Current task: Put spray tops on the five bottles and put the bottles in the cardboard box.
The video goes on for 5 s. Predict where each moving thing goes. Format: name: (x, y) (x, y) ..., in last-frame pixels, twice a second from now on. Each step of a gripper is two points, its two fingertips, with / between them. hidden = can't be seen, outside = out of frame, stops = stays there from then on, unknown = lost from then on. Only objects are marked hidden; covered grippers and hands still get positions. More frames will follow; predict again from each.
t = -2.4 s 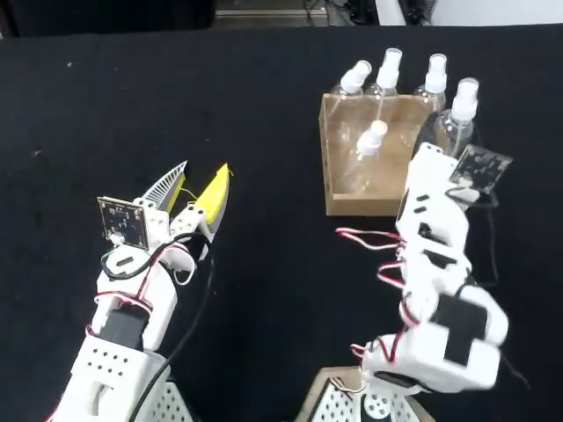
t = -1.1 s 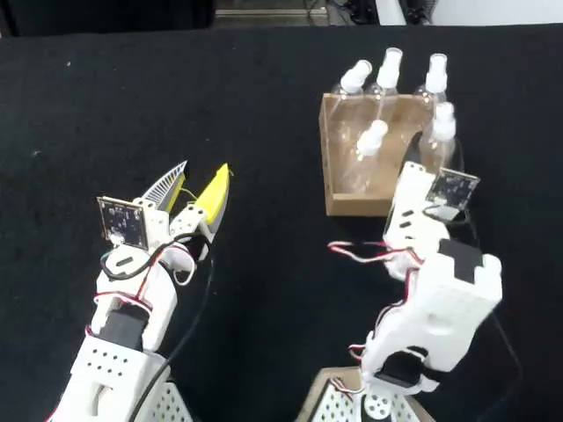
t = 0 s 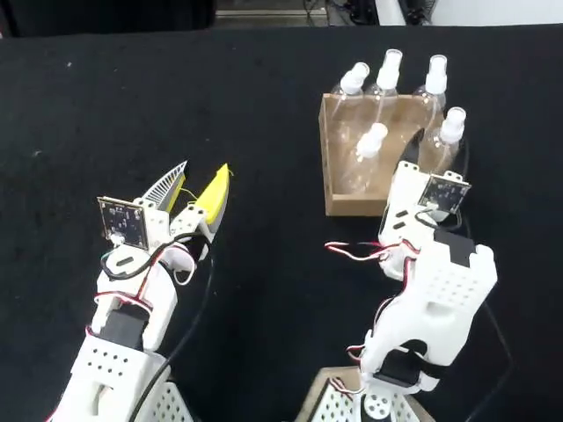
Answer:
right gripper: (423, 128)/(465, 138) (422, 129)/(465, 138) (421, 130)/(464, 137) (419, 129)/(462, 135) (418, 131)/(466, 138) (417, 133)/(472, 143) (416, 135)/(474, 146) (413, 135)/(471, 146) (410, 135)/(468, 146) (407, 135)/(465, 144) (404, 135)/(462, 143)

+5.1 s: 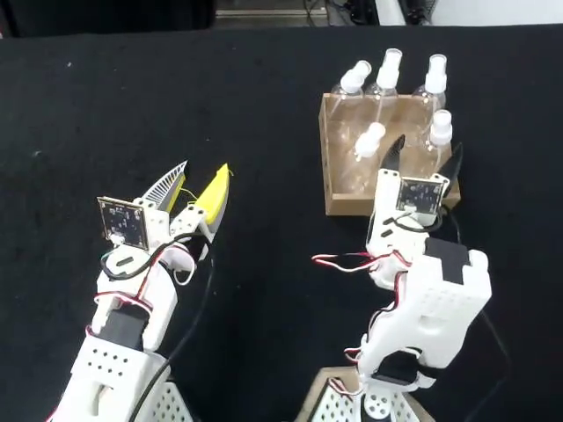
left gripper: (186, 162)/(226, 164) (186, 162)/(226, 164) (186, 162)/(226, 164) (186, 162)/(226, 164) (186, 162)/(226, 165) (188, 166)/(214, 168) (181, 183)/(189, 183) (161, 217)/(168, 217) (141, 251)/(147, 251) (142, 243)/(148, 244) (143, 235)/(149, 236)
right gripper: (404, 134)/(462, 142) (410, 124)/(471, 132) (417, 114)/(481, 122) (422, 109)/(490, 117) (419, 131)/(466, 136) (397, 185)/(407, 186) (377, 228)/(385, 229) (381, 244)/(388, 245) (384, 260)/(391, 261) stops

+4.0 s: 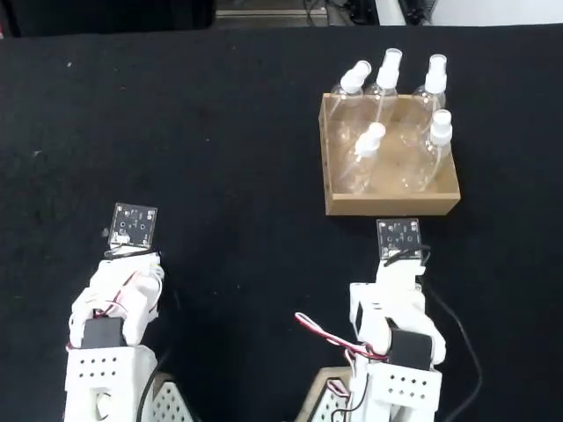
left gripper: (141, 251)/(147, 251) (142, 243)/(148, 244) (143, 235)/(149, 236) (143, 228)/(150, 229) stops

